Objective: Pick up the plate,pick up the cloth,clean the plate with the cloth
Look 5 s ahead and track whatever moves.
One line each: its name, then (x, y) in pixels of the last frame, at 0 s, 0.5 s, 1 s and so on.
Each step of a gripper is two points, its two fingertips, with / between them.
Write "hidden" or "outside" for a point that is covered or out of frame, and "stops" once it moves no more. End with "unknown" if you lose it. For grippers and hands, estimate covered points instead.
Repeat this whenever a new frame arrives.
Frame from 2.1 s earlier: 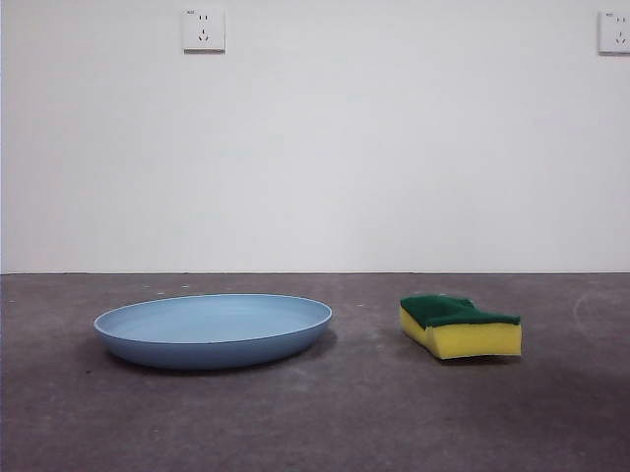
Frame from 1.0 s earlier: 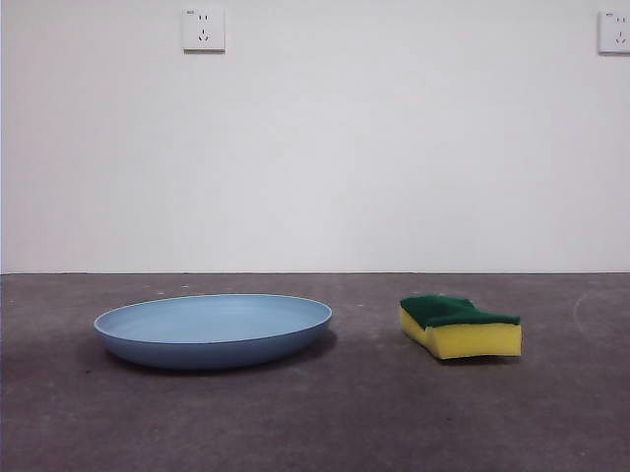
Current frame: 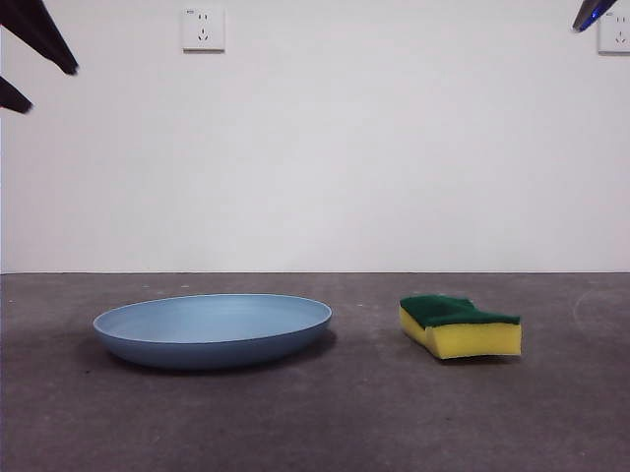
blue plate: (213, 330) (213, 330) (213, 330) (213, 330) (214, 329) (211, 277) (187, 171) (163, 114) (162, 126) (186, 190) (310, 222)
yellow and green sponge: (459, 327) (459, 327) (459, 327) (459, 327) (459, 327) (459, 327) (459, 327) (457, 328) (451, 316) (423, 225) (339, 172)
left gripper: (30, 108)/(76, 71) (63, 207)/(113, 186) (85, 287)/(134, 273) (98, 331)/(145, 319) (116, 325)/(136, 323) (121, 263)/(129, 263) (95, 156)/(103, 155) (69, 100)/(77, 99) (69, 109)/(76, 108) (93, 161)/(101, 161) (207, 196)/(215, 195)
right gripper: (575, 29)/(628, 64) (574, 29)/(628, 69) (574, 29)/(628, 69) (574, 29)/(628, 69) (566, 31)/(628, 70) (527, 87)/(607, 119) (461, 213)/(538, 227) (428, 300)/(477, 300) (442, 304)/(458, 305) (420, 210)/(431, 212) (337, 150)/(348, 154)

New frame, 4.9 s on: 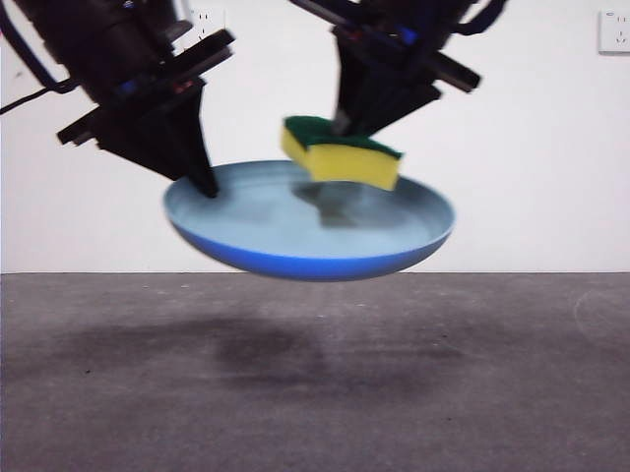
blue plate: (309, 220) (316, 227) (317, 215) (326, 210) (325, 215) (312, 214) (259, 256) (209, 319) (204, 329) stops
yellow and green sponge: (341, 153) (332, 243) (385, 192) (287, 195) (388, 224) (353, 189) (351, 179) (415, 124) (462, 139) (445, 290) (449, 323)
left gripper: (206, 197)/(214, 196) (212, 192)/(220, 191) (209, 195)/(217, 194) (220, 183)/(228, 181) (219, 185)/(227, 184) (207, 189)/(215, 188) (166, 225)/(173, 225) (119, 293)/(140, 292) (115, 252)/(165, 244) (133, 116)/(181, 86) (118, 113)/(168, 91)
right gripper: (340, 133)/(350, 137) (325, 220)/(339, 222) (380, 175)/(390, 176) (284, 179)/(297, 183) (382, 209)/(394, 210) (349, 172)/(360, 174) (346, 161)/(358, 163) (411, 104)/(424, 106) (458, 123)/(474, 124) (431, 272)/(461, 271) (413, 275)/(487, 278)

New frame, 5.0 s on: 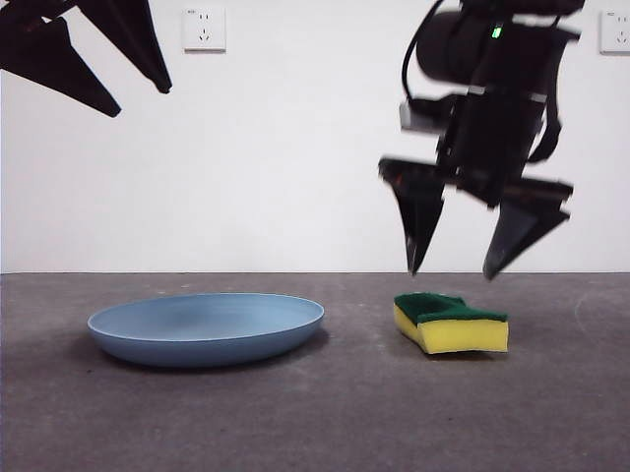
left gripper: (117, 113)/(167, 91) (115, 80)/(121, 77) (63, 68)/(69, 60) (51, 73)/(57, 65) outside outside outside outside outside outside outside
right gripper: (412, 274)/(488, 278) (453, 52)/(458, 57) (536, 48)/(543, 56) (552, 48)/(559, 57) (553, 48)/(559, 57) (552, 48)/(559, 57) (553, 48)/(559, 57) (575, 32)/(581, 40) outside outside outside

